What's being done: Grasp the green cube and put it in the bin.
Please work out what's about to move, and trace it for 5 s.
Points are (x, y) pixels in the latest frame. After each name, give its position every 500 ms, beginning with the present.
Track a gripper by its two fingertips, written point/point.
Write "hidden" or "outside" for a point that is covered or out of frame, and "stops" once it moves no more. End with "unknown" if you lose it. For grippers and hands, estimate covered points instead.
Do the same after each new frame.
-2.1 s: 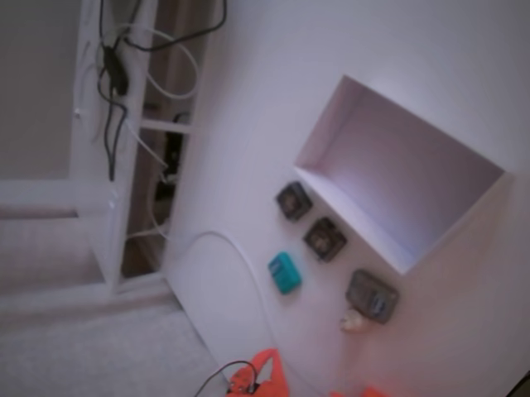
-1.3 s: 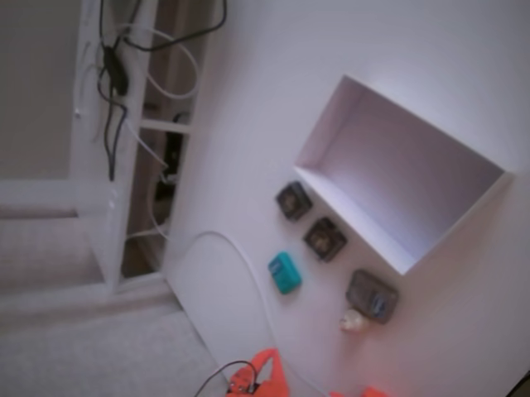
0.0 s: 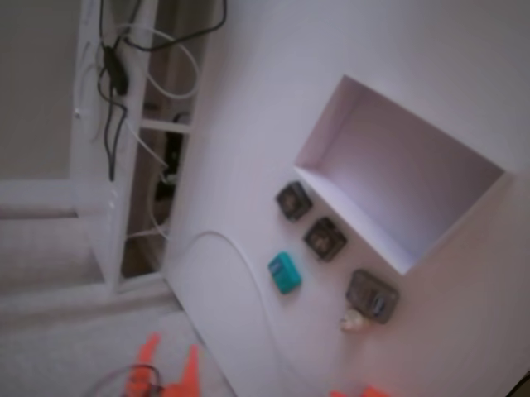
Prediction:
green cube: (284, 272) (284, 272) (284, 272) (284, 272) (284, 272) (284, 271) (283, 267) (283, 266) (276, 258) (262, 235) (273, 182)
orange gripper: (157, 334)/(195, 346) (188, 255)/(241, 291) (204, 272)/(269, 325) (226, 246)/(285, 297) (241, 243)/(298, 293) (250, 247)/(299, 289) (271, 257)/(296, 286) (270, 256)/(295, 285) (262, 248)/(288, 276) (246, 226)/(275, 252) (251, 167)/(288, 202)

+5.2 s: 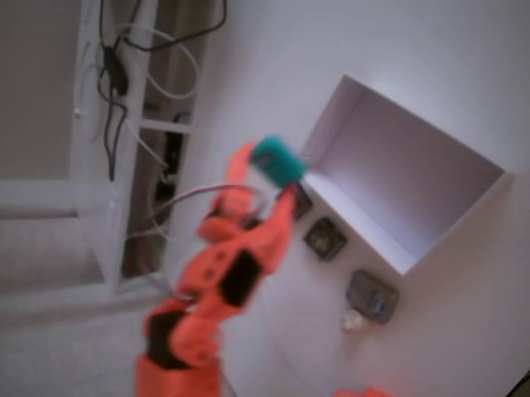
green cube: (278, 161) (373, 153) (384, 141) stops
orange gripper: (253, 144)/(293, 183) (339, 122)/(379, 179) (219, 132)/(297, 187) (65, 333)/(163, 313) (149, 336)/(209, 326) (232, 340)/(254, 338) (270, 344)/(276, 345) (274, 347)/(279, 347) stops

